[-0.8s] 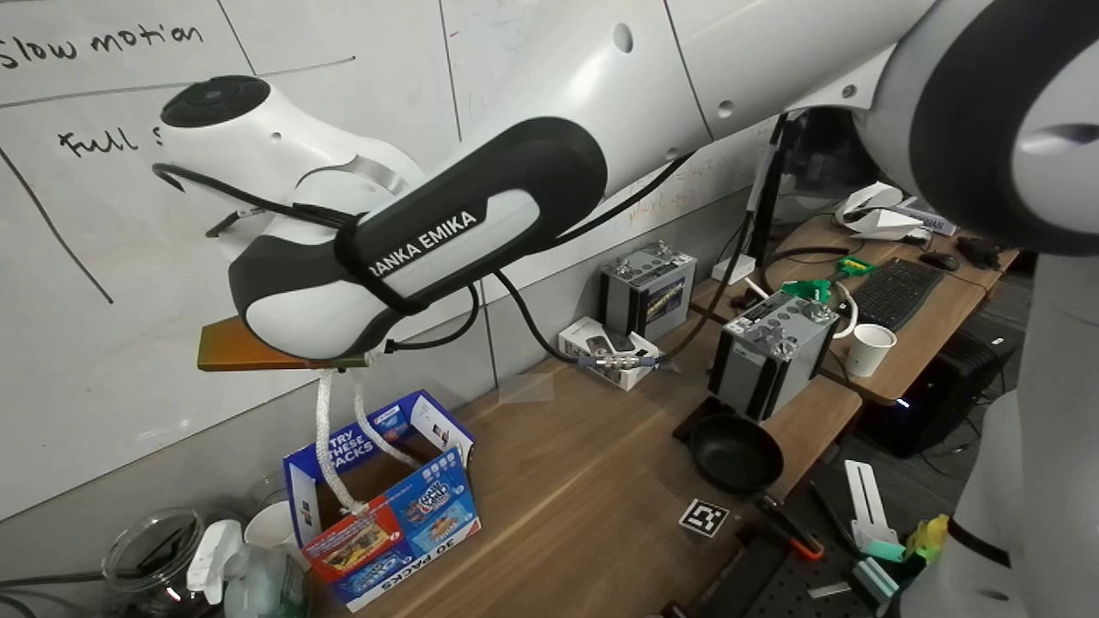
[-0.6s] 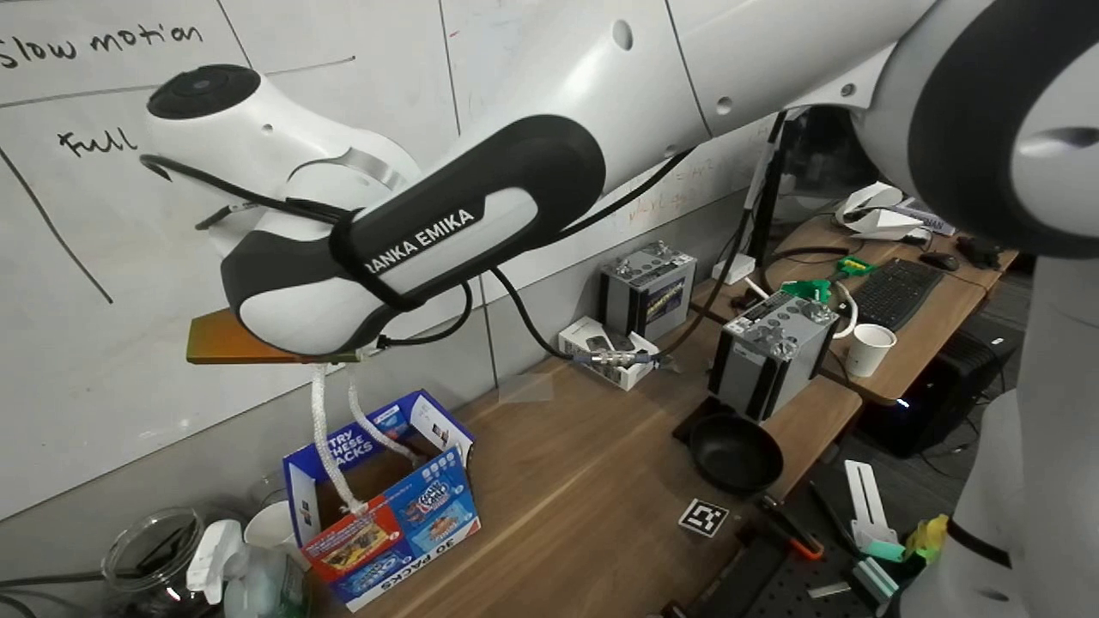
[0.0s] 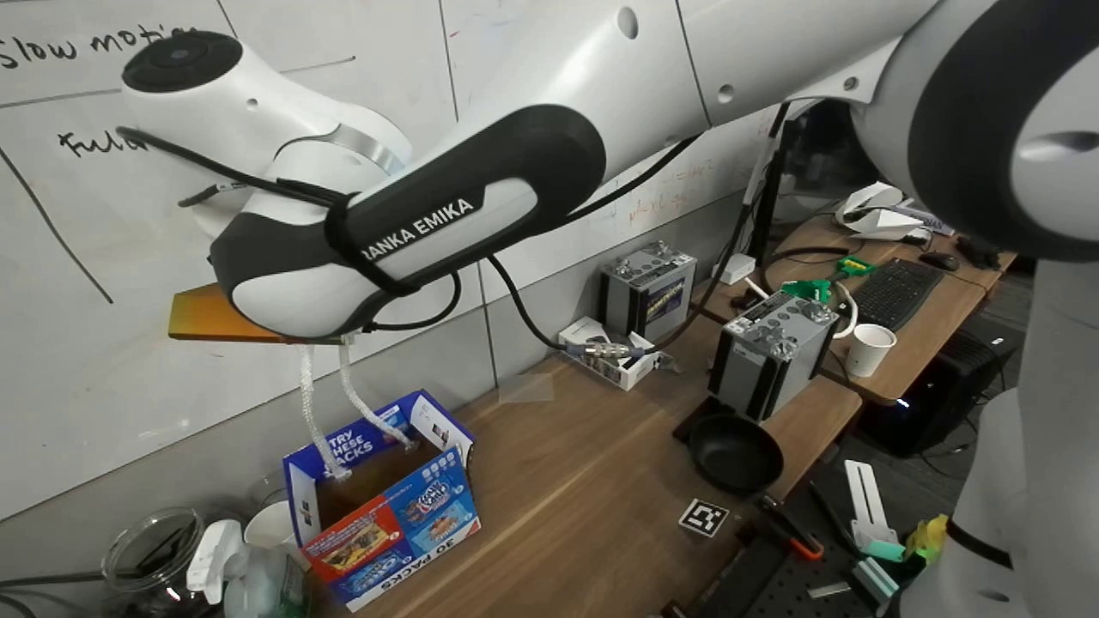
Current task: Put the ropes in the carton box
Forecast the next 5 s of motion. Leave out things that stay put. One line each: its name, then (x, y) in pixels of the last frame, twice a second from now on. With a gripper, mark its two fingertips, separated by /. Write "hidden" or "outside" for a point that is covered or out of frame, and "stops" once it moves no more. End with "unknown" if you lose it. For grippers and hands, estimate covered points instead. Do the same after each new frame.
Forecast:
white rope: (337, 400) (359, 398) (379, 412) (387, 421) (391, 430) (394, 457) (395, 485) stops
gripper: (323, 331)/(315, 331) (345, 332)/(338, 332) (369, 351)/(362, 351) (381, 362)/(374, 362) (386, 381)/(379, 382) (402, 388)/(382, 389) (453, 379)/(401, 396) (529, 329)/(474, 358) (626, 294)/(577, 325) (719, 269)/(672, 298) (746, 294)/(699, 324)

